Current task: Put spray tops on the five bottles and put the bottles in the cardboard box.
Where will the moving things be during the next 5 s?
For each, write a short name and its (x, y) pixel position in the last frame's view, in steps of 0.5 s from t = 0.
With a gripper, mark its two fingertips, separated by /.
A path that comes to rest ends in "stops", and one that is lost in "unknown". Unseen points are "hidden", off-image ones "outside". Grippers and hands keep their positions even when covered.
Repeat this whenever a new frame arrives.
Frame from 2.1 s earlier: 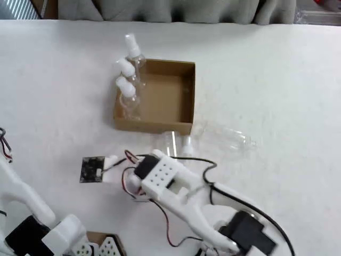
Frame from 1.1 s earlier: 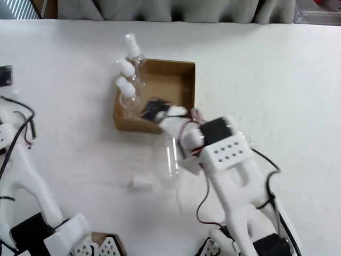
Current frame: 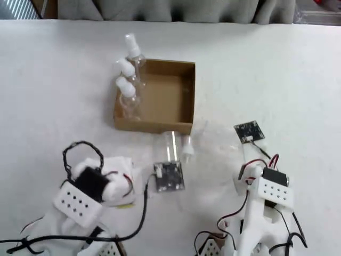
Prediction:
clear plastic bottle: (226, 138) (226, 138) (226, 138) (226, 138) (226, 138) (226, 138) (226, 138) (226, 138) (226, 138) (226, 139) (227, 145)
left gripper: (120, 181)/(127, 205) (131, 176)/(134, 202) (133, 175)/(135, 200) (133, 176)/(137, 194) (110, 167)/(117, 175) (72, 150)/(82, 151) (77, 146)/(87, 146) (79, 146)/(90, 146) stops
right gripper: (242, 185)/(256, 181) (239, 185)/(252, 180) (239, 185)/(252, 180) (239, 185)/(252, 180) (238, 185)/(252, 181) (238, 186)/(251, 181) (242, 187)/(256, 182) (239, 179)/(252, 174) (224, 164)/(234, 156) (215, 154)/(222, 143) (218, 155)/(220, 144)

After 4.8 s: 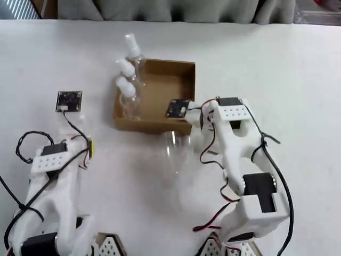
clear plastic bottle: (226, 142) (230, 150) (233, 155) (234, 156) (235, 156) (235, 155) (233, 154) (229, 151) (224, 147) (221, 145) (221, 144)
right gripper: (214, 153)/(217, 142) (224, 159)/(224, 147) (243, 155)/(246, 144) (270, 163)/(279, 160) (276, 169)/(287, 171) (267, 164)/(278, 167) (259, 159)/(271, 163) (255, 155)/(267, 159) (245, 150)/(259, 152) (238, 142)/(254, 146) (234, 133)/(252, 142)

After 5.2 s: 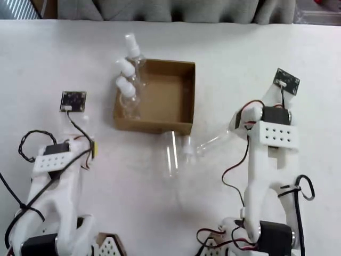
clear plastic bottle: (221, 143) (221, 143) (221, 143) (221, 143) (221, 143) (221, 143) (220, 143) (216, 143) (215, 139) (248, 134) (264, 147)
right gripper: (233, 130)/(251, 140) (226, 143)/(249, 150) (223, 128)/(250, 139) (219, 122)/(246, 137) (217, 118)/(242, 137) (221, 120)/(242, 139) (220, 124)/(240, 143) (216, 126)/(235, 142) (214, 125)/(238, 133) (236, 132)/(259, 129) (249, 148)/(272, 142)

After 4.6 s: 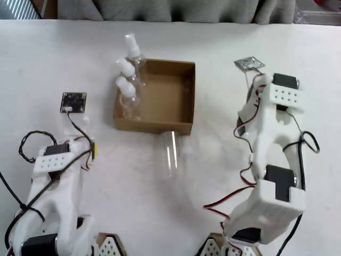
clear plastic bottle: (257, 133) (266, 150) (277, 161) (291, 163) (305, 165) (306, 165) (301, 164) hidden hidden hidden hidden
right gripper: (241, 134)/(264, 128) (251, 152)/(274, 146) (263, 163)/(286, 159) (280, 165)/(302, 164) (296, 167)/(318, 169) (296, 167)/(318, 170) (288, 167)/(310, 169) (287, 166)/(309, 168) stops

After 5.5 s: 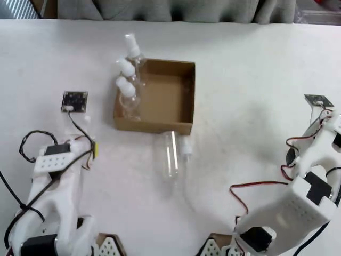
clear plastic bottle: hidden hidden (289, 144) (268, 116) (249, 90) (219, 101) (179, 132) (155, 152) (153, 156) (153, 157) (155, 152)
white spray top with tube: hidden hidden hidden hidden hidden hidden hidden (73, 112) (83, 95) (93, 81) (98, 76)
left gripper: (84, 149)/(94, 150) (84, 149)/(94, 150) (84, 149)/(94, 150) (84, 149)/(94, 150) (84, 149)/(94, 150) (78, 142)/(90, 142) (69, 130)/(82, 128) (68, 114)/(82, 111) (76, 93)/(93, 88) (84, 75)/(103, 68) (88, 70)/(108, 64)
right gripper: (289, 164)/(311, 165) (296, 154)/(319, 154) (279, 142)/(304, 139) (255, 106)/(282, 108) (239, 79)/(267, 82) (206, 94)/(234, 91) (160, 132)/(186, 120) (133, 156)/(157, 138) (132, 158)/(156, 141) (131, 158)/(155, 143) (133, 154)/(157, 138)

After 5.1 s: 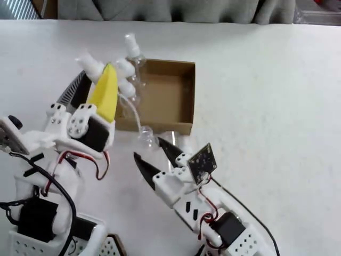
clear plastic bottle: (155, 150) (155, 150) (155, 150) (155, 150) (155, 152) (154, 153) (157, 149) (166, 136) (166, 118) (153, 109) (145, 117)
white spray top with tube: (99, 75) (108, 72) (115, 80) (133, 98) (141, 106) (148, 115) (159, 115) (174, 103) (176, 84) (166, 74) (163, 89)
left gripper: (88, 69)/(109, 63) (98, 67)/(118, 62) (107, 76)/(125, 72) (128, 100)/(147, 96) (134, 110)/(158, 112) (141, 120)/(168, 128) (139, 129)/(170, 142) (130, 136)/(151, 145) (131, 143)/(135, 146) (142, 145)/(145, 148) (149, 141)/(153, 144)
right gripper: (134, 153)/(158, 137) (134, 153)/(158, 137) (134, 153)/(158, 137) (134, 154)/(158, 137) (136, 155)/(159, 137) (138, 156)/(161, 137) (144, 149)/(167, 132) (154, 130)/(181, 121) (153, 113)/(183, 103) (140, 105)/(173, 92) (134, 115)/(168, 102)

